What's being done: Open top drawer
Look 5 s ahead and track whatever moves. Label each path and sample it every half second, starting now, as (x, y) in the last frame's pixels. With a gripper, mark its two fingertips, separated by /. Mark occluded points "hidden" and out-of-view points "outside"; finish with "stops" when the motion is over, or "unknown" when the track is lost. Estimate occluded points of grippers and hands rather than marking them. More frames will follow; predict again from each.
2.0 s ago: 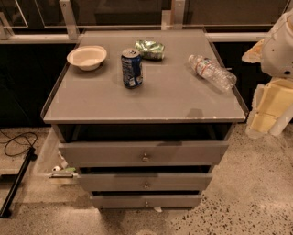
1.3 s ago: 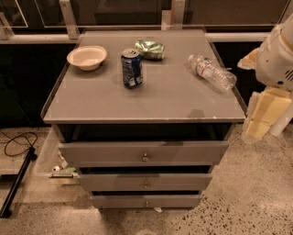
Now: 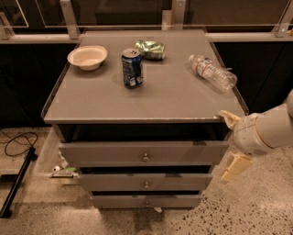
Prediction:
robot gripper with yellow fingers: (219, 113)/(223, 182) (218, 114)/(223, 181) (220, 114)/(227, 183) (222, 115)/(231, 187) (221, 124)/(228, 193) (212, 124)/(219, 187) (197, 124)/(202, 185) (200, 128)/(206, 190) (205, 138)/(212, 199) (204, 138)/(211, 196) (201, 134)/(206, 188)

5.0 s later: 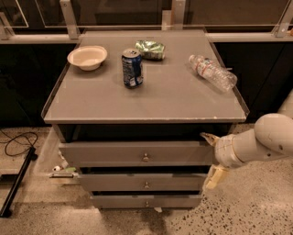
grey wooden top drawer: (144, 143) (144, 143) (144, 143) (144, 144) (144, 146) (143, 149) (142, 151) (143, 152) (143, 153) (143, 156) (142, 159)
robot gripper with yellow fingers: (201, 134)/(206, 188) (196, 130)/(199, 182) (194, 128)/(196, 180) (192, 133)/(192, 170) (191, 142)/(190, 160) (192, 146)/(191, 164) (192, 150)/(191, 168) (193, 151)/(193, 169) (195, 151)/(194, 170) (201, 155)/(200, 181) (200, 160)/(200, 180)

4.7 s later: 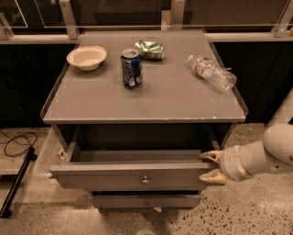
grey wooden top drawer: (142, 157) (142, 160) (142, 163) (142, 165) (141, 166) (141, 167) (141, 167) (141, 169) (141, 175) (141, 177) (141, 179)
robot gripper with yellow fingers: (200, 157)/(199, 178) (201, 162)/(201, 181) (202, 166)/(203, 185) (204, 170)/(205, 188) (204, 172)/(206, 189) (197, 173)/(201, 206) (194, 173)/(199, 210) (197, 177)/(201, 210) (206, 189)/(208, 210) (209, 193)/(211, 213) (211, 196)/(213, 217)

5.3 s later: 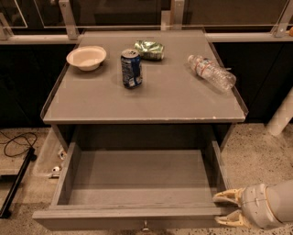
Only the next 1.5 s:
robot gripper with yellow fingers: (213, 198)/(215, 219) (213, 199)/(215, 219) (215, 191)/(223, 227) (217, 182)/(230, 233)

